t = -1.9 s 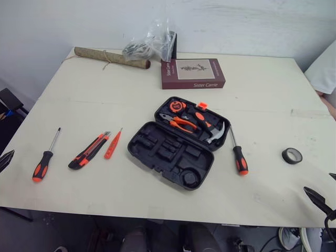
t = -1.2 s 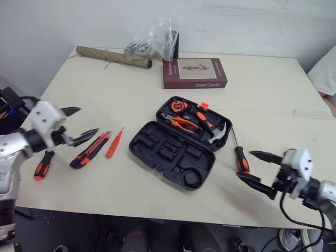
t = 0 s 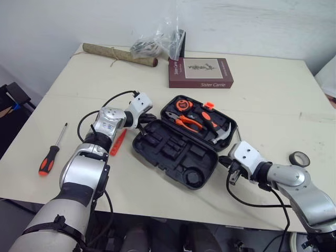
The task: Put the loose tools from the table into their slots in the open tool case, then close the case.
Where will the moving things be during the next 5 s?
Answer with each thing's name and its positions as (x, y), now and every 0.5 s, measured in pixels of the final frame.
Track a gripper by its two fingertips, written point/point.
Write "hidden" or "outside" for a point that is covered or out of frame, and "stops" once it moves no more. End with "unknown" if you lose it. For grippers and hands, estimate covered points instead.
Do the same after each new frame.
black tool case: (184, 142) (186, 146) (180, 162) (179, 164) (178, 166) stops
black and orange Phillips screwdriver: (52, 153) (52, 153) (48, 155) (48, 155) (50, 154) (47, 157) (46, 159) (47, 157) stops
black and orange flathead screwdriver: (245, 155) (245, 155) (241, 153) stops
black and orange utility knife: (96, 148) (96, 148) (92, 149) (92, 149) (94, 149) (91, 150) stops
left gripper: (156, 117)/(156, 119) (158, 122)/(159, 124) (146, 149)/(146, 151) (146, 152)/(146, 155) (106, 148)/(107, 150) outside (54, 119)/(73, 138) (66, 132)/(87, 144) (31, 163)/(51, 169) (22, 164)/(44, 166) (38, 168)/(54, 169)
right gripper: (220, 157)/(218, 160) (223, 154)/(222, 157) (216, 159)/(216, 162) (215, 161)/(215, 164) (245, 168)/(244, 170) (335, 197)/(333, 211) (293, 161)/(274, 176) (248, 142)/(233, 168) (226, 138)/(215, 173) (213, 137)/(205, 172) (204, 139)/(200, 174)

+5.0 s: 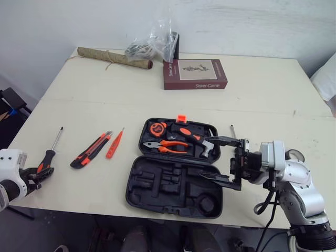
black tool case: (176, 166) (178, 167) (176, 166) (176, 166) (179, 165) (181, 164) (181, 164) (181, 164) (185, 167) (186, 170) (187, 172)
black and orange Phillips screwdriver: (48, 157) (50, 117) (140, 157) (165, 165) (169, 165) (169, 163) (170, 163) (170, 164) (175, 166) (178, 169) (179, 171)
black and orange flathead screwdriver: (239, 154) (241, 154) (240, 153) (241, 152) (244, 154) (246, 154) (246, 155) (246, 155) (249, 159) (250, 163) (250, 165)
orange voltage tester pen: (114, 144) (116, 143) (113, 143) (114, 143) (117, 142) (119, 142) (120, 142) (120, 142) (125, 146) (128, 150) (128, 152)
black and orange utility knife: (91, 150) (93, 150) (90, 150) (91, 149) (94, 148) (97, 147) (97, 147) (97, 147) (104, 149) (107, 153) (108, 154)
left gripper: (38, 168)/(54, 169) (40, 129)/(53, 134) (124, 155)/(124, 165) (148, 160)/(145, 168) (154, 160)/(151, 169) (161, 158)/(157, 172) (168, 158)/(165, 167) (175, 158)/(174, 163) (183, 160)/(182, 163) (183, 164)/(182, 167) (183, 166)/(182, 169)
right gripper: (204, 139)/(200, 174) (212, 136)/(206, 169) (229, 145)/(224, 176) (233, 150)/(226, 181) (233, 152)/(226, 182) (235, 152)/(227, 182) (234, 151)/(226, 181) (233, 151)/(225, 180) (234, 154)/(226, 184) (232, 156)/(223, 184) (231, 155)/(221, 183)

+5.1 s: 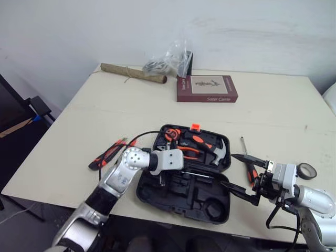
black tool case: (187, 173) (187, 171) (187, 169) (186, 168) (185, 168) (183, 168) (182, 168) stops
black and orange Phillips screwdriver: (179, 171) (177, 170) (177, 169) (177, 169) (176, 169) (175, 168) stops
black and orange flathead screwdriver: (250, 165) (251, 160) (251, 159) (251, 159) (249, 158) (248, 157) (247, 156) (245, 155) (241, 155) (238, 132) (195, 168)
orange voltage tester pen: (128, 152) (125, 145) (125, 144) (124, 144) (122, 144) (120, 143) (118, 143) (117, 143) (118, 143) (115, 144) (118, 142)
black and orange utility knife: (108, 154) (102, 150) (102, 149) (101, 148) (99, 149) (98, 149) (96, 149) (94, 150) (95, 149) (92, 150) (95, 148)
left gripper: (183, 166)/(182, 170) (186, 164)/(185, 166) (185, 166)/(184, 169) (167, 161)/(169, 166) (137, 151)/(144, 161) (108, 142)/(120, 155) (79, 132)/(95, 150) (108, 137)/(119, 163) (141, 148)/(146, 180) (146, 147)/(149, 183) (134, 163)/(132, 199)
right gripper: (231, 155)/(220, 182) (228, 151)/(217, 178) (229, 152)/(218, 180) (238, 154)/(226, 179) (253, 156)/(237, 176) (267, 158)/(248, 173) (282, 161)/(259, 171) (268, 165)/(247, 170) (249, 159)/(236, 165) (246, 136)/(237, 143) (208, 164)/(202, 178)

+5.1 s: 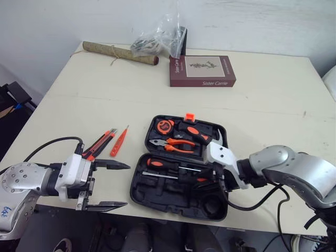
black and orange flathead screwdriver: (184, 179) (190, 175) (193, 177) stops
left gripper: (131, 167)/(128, 204) (132, 169)/(129, 205) (132, 168)/(131, 204) (133, 168)/(131, 203) (132, 166)/(131, 201) (133, 161)/(133, 196) (133, 163)/(133, 198) (126, 162)/(127, 196) (84, 156)/(91, 182) (6, 158)/(23, 171) (44, 138)/(69, 151)
right gripper: (198, 173)/(194, 188) (201, 170)/(198, 182) (204, 172)/(200, 184) (205, 172)/(201, 186) (204, 169)/(201, 188) (193, 167)/(193, 171) (186, 173)/(186, 176) (191, 170)/(191, 175) (237, 156)/(232, 168) (325, 164)/(309, 178) (274, 135)/(259, 156)

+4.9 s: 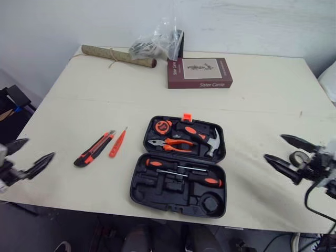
orange voltage tester pen: (118, 143) (118, 143) (120, 142) (121, 141) (134, 148) (164, 177) (164, 176) (162, 176) stops
left gripper: (29, 139)/(55, 153) (105, 137)/(124, 144) (114, 139)/(133, 145) (116, 142)/(125, 143) (131, 144)/(135, 152) (159, 172)/(159, 182) (159, 171)/(158, 181) (157, 172)/(156, 181) (162, 168)/(158, 189) (167, 164)/(167, 167) (165, 169)/(164, 172)
right gripper: (280, 135)/(264, 155) (251, 132)/(239, 156) (243, 136)/(233, 162) (233, 141)/(224, 170) (240, 142)/(230, 171) (237, 151)/(230, 181) (236, 151)/(228, 181) (237, 152)/(229, 182) (236, 152)/(229, 182) (233, 150)/(225, 179) (235, 153)/(228, 181)

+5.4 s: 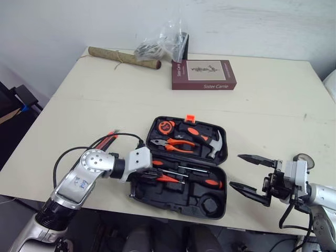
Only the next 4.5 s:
black and orange utility knife: (99, 148) (98, 148) (96, 149) (95, 149) (96, 149) (96, 151) (146, 171) (165, 189) (166, 196) (169, 200)
left gripper: (162, 172)/(162, 175) (42, 146)/(63, 156) (24, 150)/(46, 162) (59, 146)/(77, 158) (85, 143)/(99, 154) (91, 148)/(101, 156) (142, 164)/(143, 180) (159, 183)/(158, 197) (161, 188)/(159, 203) (167, 188)/(163, 209)
right gripper: (237, 155)/(229, 183) (320, 177)/(299, 195) (305, 160)/(284, 180) (257, 149)/(243, 178) (237, 151)/(227, 183) (239, 154)/(228, 184) (244, 156)/(234, 184) (246, 159)/(236, 186) (248, 163)/(238, 191) (249, 164)/(238, 192)

